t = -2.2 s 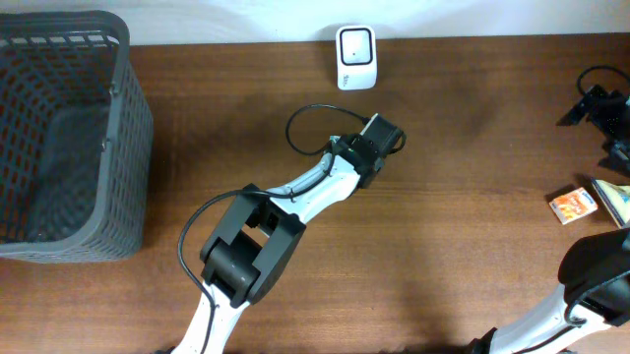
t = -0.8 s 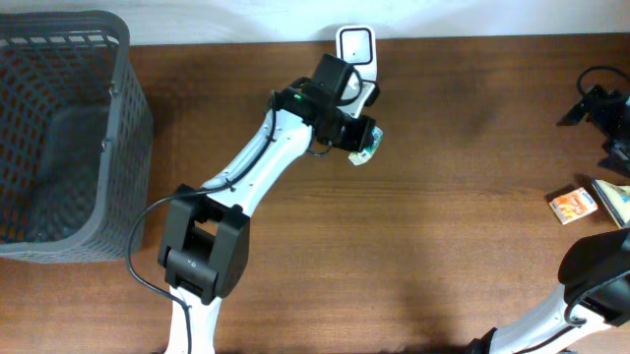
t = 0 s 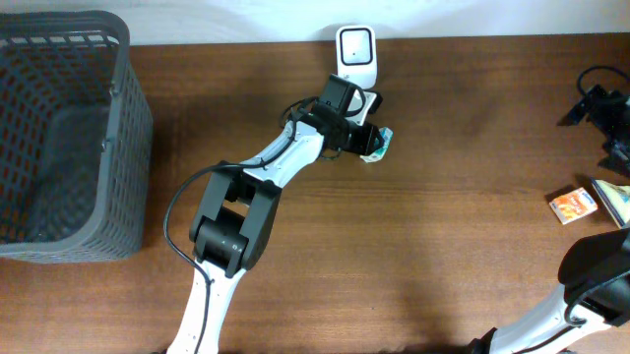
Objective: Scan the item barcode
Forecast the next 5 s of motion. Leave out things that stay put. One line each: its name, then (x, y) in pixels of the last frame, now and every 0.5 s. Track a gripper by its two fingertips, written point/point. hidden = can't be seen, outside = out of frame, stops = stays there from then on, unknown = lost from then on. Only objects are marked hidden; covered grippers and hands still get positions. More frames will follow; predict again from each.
teal tissue pack: (376, 145) (363, 136) (377, 136) (377, 136) (375, 133) (366, 133) stops
robot's left gripper: (372, 140)/(382, 142) (363, 131)/(370, 132) (363, 133)/(365, 133) (373, 132)/(373, 132) (365, 132)/(365, 132) (352, 140)/(352, 140) (350, 152)/(350, 152) (295, 120)/(335, 123) (239, 122)/(286, 120) (230, 125)/(277, 125) (230, 126)/(277, 126)
robot's right gripper: (560, 123)/(599, 161) (560, 123)/(599, 161) (560, 123)/(599, 161) (560, 123)/(599, 161) (560, 123)/(599, 161) (560, 123)/(599, 161) (560, 123)/(599, 161) (560, 123)/(599, 161) (560, 123)/(599, 161) (560, 110)/(597, 148) (449, 96)/(486, 113)

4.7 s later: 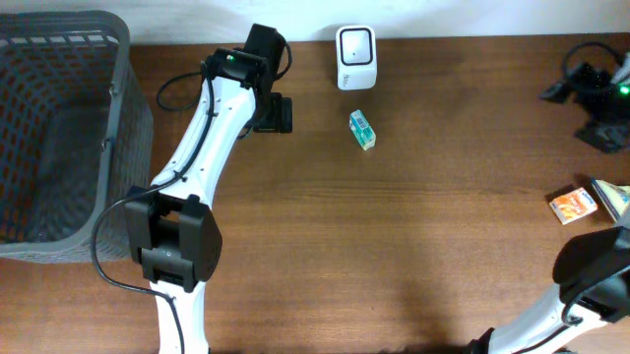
teal tissue pack: (362, 130) (362, 130) (361, 130) (355, 134) (343, 144) (343, 144) (340, 152) (339, 153) (338, 153) (338, 153) hidden
robot's left gripper: (230, 125)/(277, 126) (229, 126)/(276, 127) (223, 128)/(271, 129) (223, 128)/(271, 129) (223, 128)/(271, 129) (223, 128)/(271, 129) (223, 128)/(271, 129) (223, 128)/(271, 129) (223, 129)/(271, 131) (223, 129)/(271, 131) (221, 134)/(268, 135)
robot's right gripper: (541, 96)/(574, 131) (424, 108)/(436, 112) (386, 104)/(387, 104) (358, 123)/(359, 123) (341, 124)/(367, 131) (348, 134)/(359, 136) (344, 141)/(355, 143) (346, 141)/(359, 143) (340, 148)/(351, 148) (354, 145)/(355, 145) (400, 53)/(400, 53)

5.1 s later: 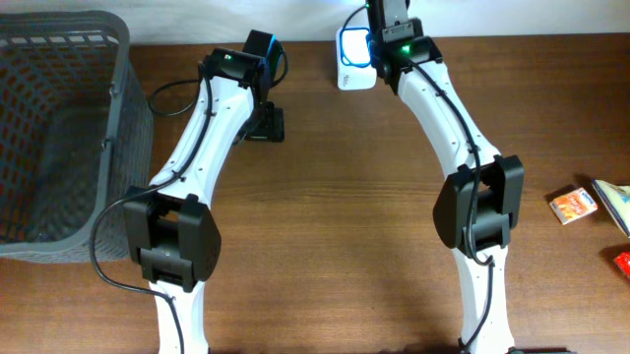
robot's left gripper: (218, 136)/(266, 137) (217, 141)/(265, 142) (217, 139)/(265, 141) (219, 136)/(267, 137) (222, 135)/(270, 135) (227, 137)/(274, 136) (236, 140)/(283, 138) stops
robot's right gripper: (399, 34)/(399, 34) (362, 39)/(362, 38) (373, 31)/(374, 31) (500, 54)/(500, 54) (598, 152)/(604, 156) (599, 135)/(626, 160) (579, 137)/outside (509, 234)/(560, 272) (489, 241)/(536, 277) (427, 222)/(475, 221) (426, 223)/(472, 215)

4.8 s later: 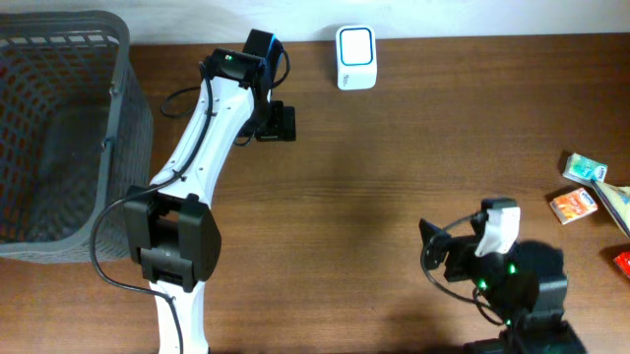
robot's left gripper: (237, 140)/(283, 138) (237, 140)/(283, 138) (237, 140)/(283, 138) (237, 140)/(283, 138) (237, 140)/(283, 138) (237, 140)/(283, 138) (237, 140)/(283, 138) (236, 137)/(283, 139) (220, 111)/(272, 125) (189, 168)/(241, 180) (172, 212)/(228, 223)
robot's right gripper: (424, 222)/(470, 217) (430, 223)/(477, 217) (440, 219)/(492, 213) stops

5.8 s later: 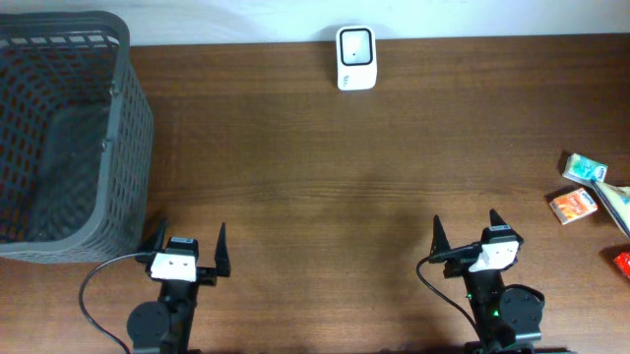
robot's left gripper: (165, 221)/(219, 224) (156, 225)/(210, 222) (153, 227)/(206, 221) stops

